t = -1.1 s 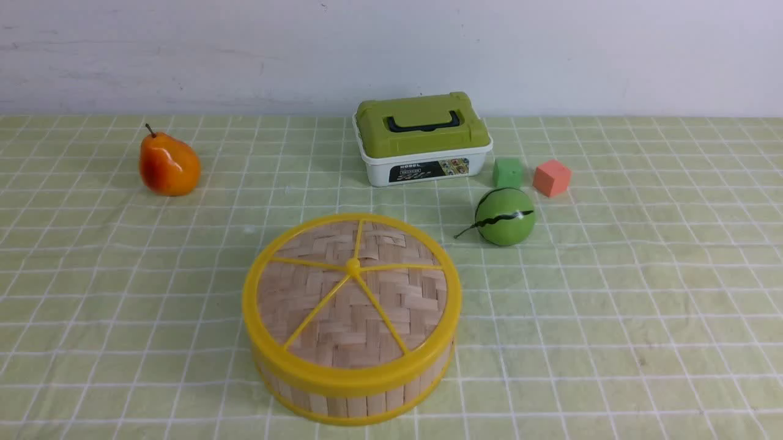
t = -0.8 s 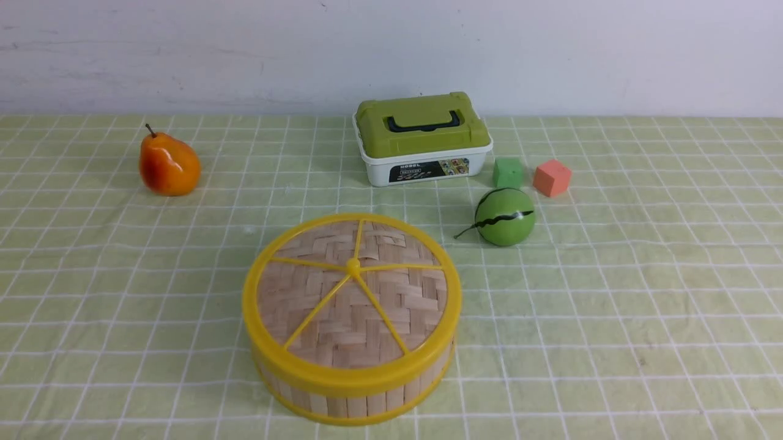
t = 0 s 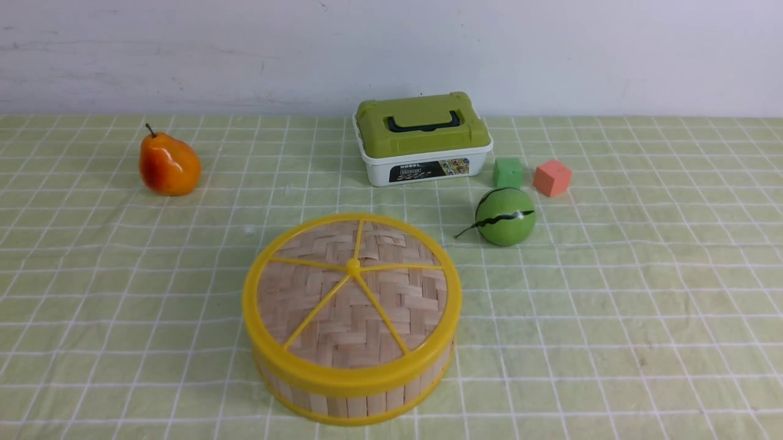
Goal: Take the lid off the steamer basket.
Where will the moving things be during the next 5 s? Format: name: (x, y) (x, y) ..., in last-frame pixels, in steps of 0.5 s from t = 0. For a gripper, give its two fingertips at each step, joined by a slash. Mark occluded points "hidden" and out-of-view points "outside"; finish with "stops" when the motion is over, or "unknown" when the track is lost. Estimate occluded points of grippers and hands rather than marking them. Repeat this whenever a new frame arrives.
woven bamboo steamer lid with yellow rim: (352, 301) (352, 301) (352, 301) (352, 301) (352, 301) (352, 301) (352, 301) (352, 301) (408, 246) (513, 144) (617, 293)
robot's right gripper: outside outside outside outside (731, 262)/(732, 261) (454, 237)/(464, 226) (340, 258)/(376, 233) (340, 268)/(357, 256) (344, 267)/(352, 261) (481, 94)/(491, 88) (625, 260)/(635, 258)

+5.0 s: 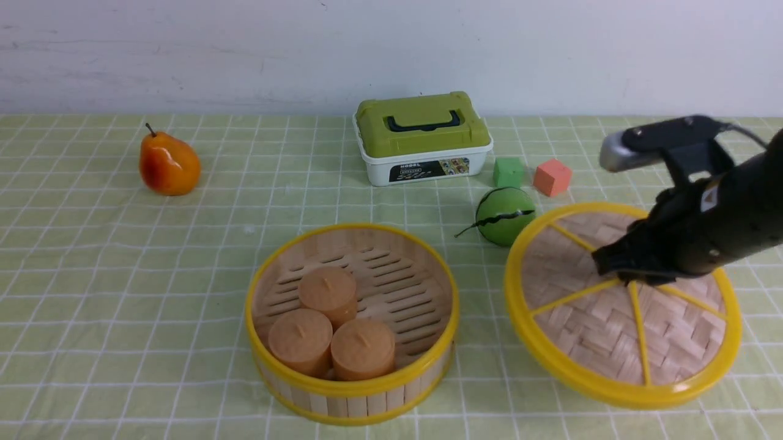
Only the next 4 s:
woven bamboo steamer lid with yellow rim: (624, 304) (589, 337) (589, 346) stops
robot's right gripper: (622, 265)/(631, 263) (575, 300)/(603, 294) (736, 162)/(739, 162) outside outside outside outside stops

